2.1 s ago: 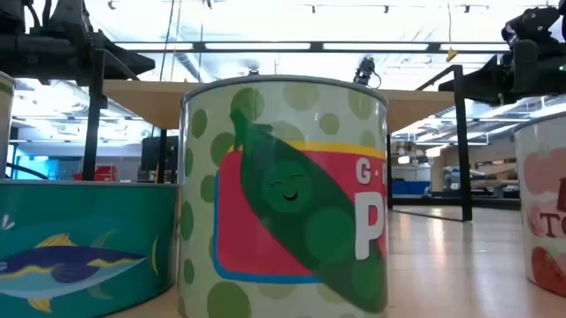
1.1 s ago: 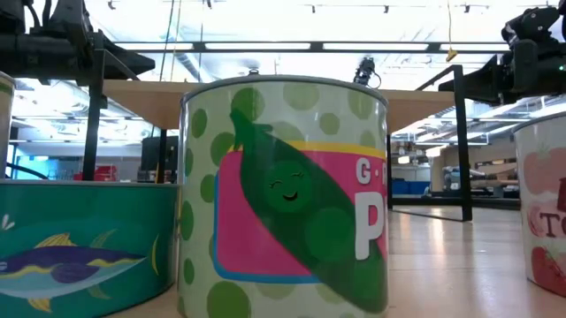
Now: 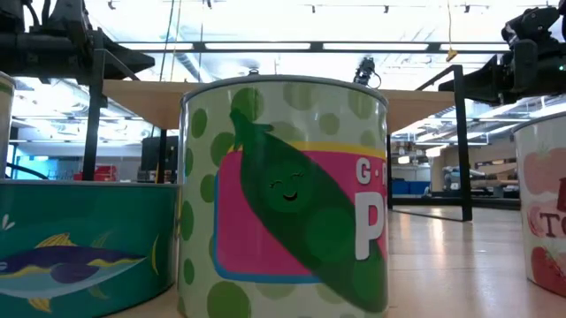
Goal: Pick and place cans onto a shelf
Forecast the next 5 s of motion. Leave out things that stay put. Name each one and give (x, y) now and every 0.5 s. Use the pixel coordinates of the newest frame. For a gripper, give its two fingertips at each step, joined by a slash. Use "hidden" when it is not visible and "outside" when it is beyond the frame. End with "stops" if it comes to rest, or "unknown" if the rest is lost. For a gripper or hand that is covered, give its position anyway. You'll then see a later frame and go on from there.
robot's left gripper: (156, 62)/(156, 61) (150, 34)/(149, 32) (142, 8)/(141, 6) outside outside outside outside outside (42, 20)/outside (7, 82)/outside (1, 122)/outside
robot's right gripper: (441, 85)/(441, 86) (442, 54)/(442, 57) (453, 23)/(452, 27) outside outside outside outside outside outside stops

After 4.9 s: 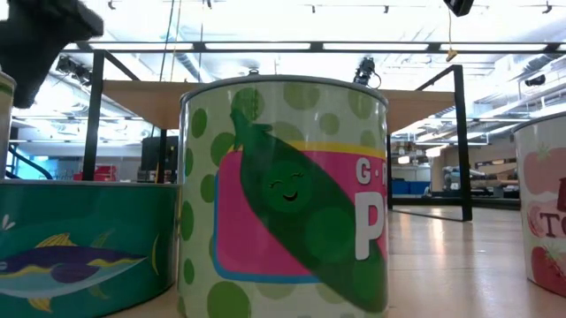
small Peas can: (4, 146) (1, 143) (1, 75) (93, 4) (241, 9) (249, 49) (247, 72) stops
robot's left gripper: (6, 114)/outside outside outside outside (236, 6)/outside (252, 60)/(244, 44) (252, 84)/(241, 73) (260, 80)/(251, 64) (260, 39)/(255, 18) (218, 64)/(211, 45) (219, 92)/(212, 78)

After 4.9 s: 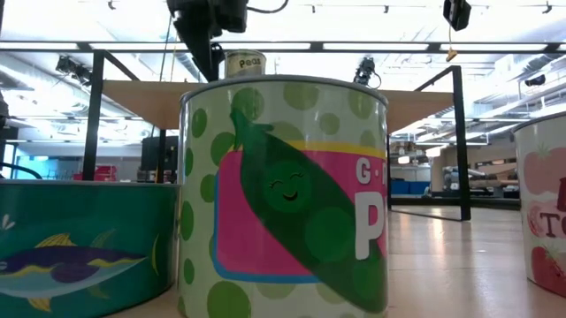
small Peas can: (246, 73) (247, 73) (263, 73) (273, 73) (274, 73) (279, 73) (284, 74) stops
robot's left gripper: (217, 90)/(210, 75) (226, 91)/(222, 79) (246, 94)/(243, 84) (255, 95)/(251, 85) (247, 97)/(242, 88) (262, 92)/(259, 86) (272, 87)/(267, 82) (256, 85)/(250, 83) (246, 39)/(236, 11) outside outside

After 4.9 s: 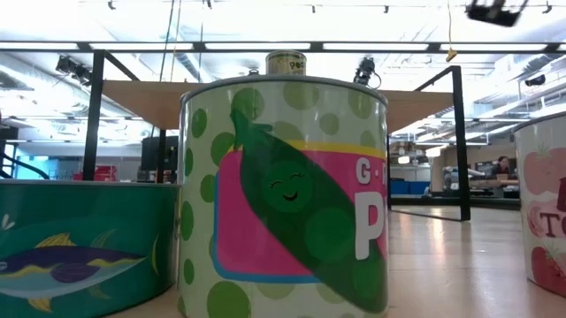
small Oranges can: hidden hidden hidden hidden hidden hidden hidden hidden (557, 60) (510, 28) (441, 12)
robot's left gripper: outside (191, 5)/outside (188, 7)/outside (189, 7)/outside (189, 7)/outside (183, 11)/outside (183, 11)/outside (182, 12)/outside (183, 8)/outside (195, 3)/outside outside
robot's right gripper: outside outside outside outside outside outside outside outside outside outside/(513, 0) outside

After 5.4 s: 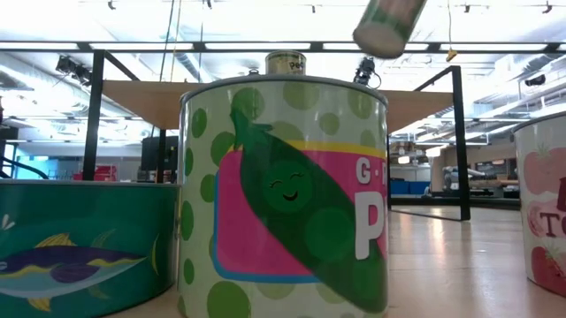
small Oranges can: (390, 19) (368, 69) (362, 76) (362, 76) (362, 76) (361, 76) (361, 75) (360, 74) (357, 75) stops
robot's left gripper: outside (236, 1)/outside (235, 1)/outside (233, 16)/outside (233, 17)/outside (233, 16)/outside (232, 14)/outside (231, 15)/outside (229, 16)/outside (228, 17)/outside (231, 32)/(232, 10)
robot's right gripper: outside/(382, 20) (375, 66)/(360, 79) (372, 77)/(355, 90) (374, 75)/(357, 89) (373, 77)/(355, 88) (376, 79)/(347, 85) (379, 74)/(343, 82) (367, 71)/(336, 77) (353, 53)/(330, 59) (360, 58)/(337, 62) (361, 64)/(340, 66)

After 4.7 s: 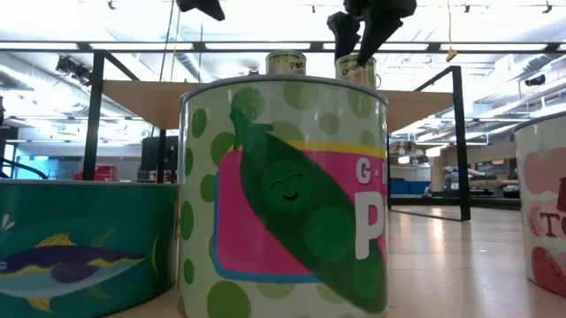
small Peas can: (286, 74) (287, 75) (289, 76) (297, 79) (299, 79) (306, 80) (312, 80) (317, 79) (317, 79) (322, 79) (327, 79)
small Oranges can: (356, 78) (355, 79) (355, 80) (355, 81) (355, 81) (355, 81) (356, 81) (356, 81) (356, 81) (362, 82) (367, 82)
robot's left gripper: (223, 21)/outside (241, 53)/(243, 36) (260, 79)/(265, 65) (267, 87)/(272, 78) (272, 86)/(277, 83) (281, 80)/(289, 78) (283, 84)/(291, 83) (286, 82)/(295, 80) (278, 87)/(282, 74) (295, 95)/(302, 82) (299, 99)/(306, 90)
robot's right gripper: (362, 61)/(339, 64) (361, 54)/(342, 58) (374, 2)/(359, 18) outside/(363, 9) stops

